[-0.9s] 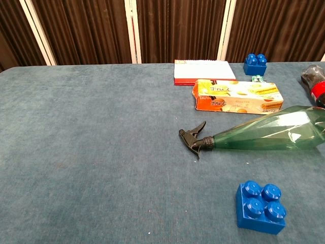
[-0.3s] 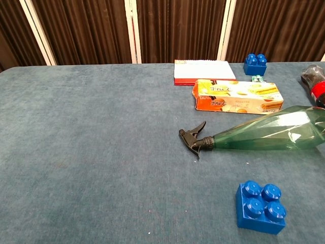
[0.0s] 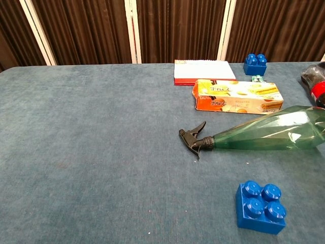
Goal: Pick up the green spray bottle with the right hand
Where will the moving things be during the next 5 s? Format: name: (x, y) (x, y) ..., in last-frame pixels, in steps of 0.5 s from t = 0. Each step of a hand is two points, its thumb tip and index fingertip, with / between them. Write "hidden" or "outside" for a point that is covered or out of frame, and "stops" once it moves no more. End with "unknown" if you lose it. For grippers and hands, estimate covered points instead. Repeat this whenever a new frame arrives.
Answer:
green spray bottle: (267, 133) (267, 133) (267, 133) (267, 133) (268, 130) (263, 121) (243, 83) (261, 40) (277, 59) (297, 84) (285, 94)
white five-fingered robot hand: outside (270, 156)/(254, 108) (239, 155)/(224, 115) (238, 153)/(224, 119) (239, 149)/(227, 122) (238, 136)/(232, 113) (233, 98)/(236, 65) (264, 25)/(278, 3) (283, 32)/(298, 10) (307, 47)/(320, 27) (301, 59)/(317, 36)

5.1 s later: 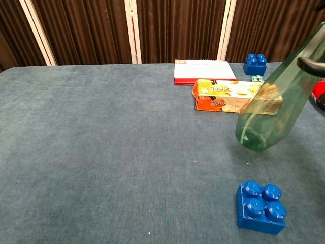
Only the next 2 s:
green spray bottle: (281, 95) (280, 99) (278, 105) (275, 106) (264, 99)
white five-fingered robot hand: (299, 62)/(315, 38) (291, 73)/(307, 47) (284, 85)/(300, 59) (282, 95)/(288, 57) (279, 103)/(291, 42)

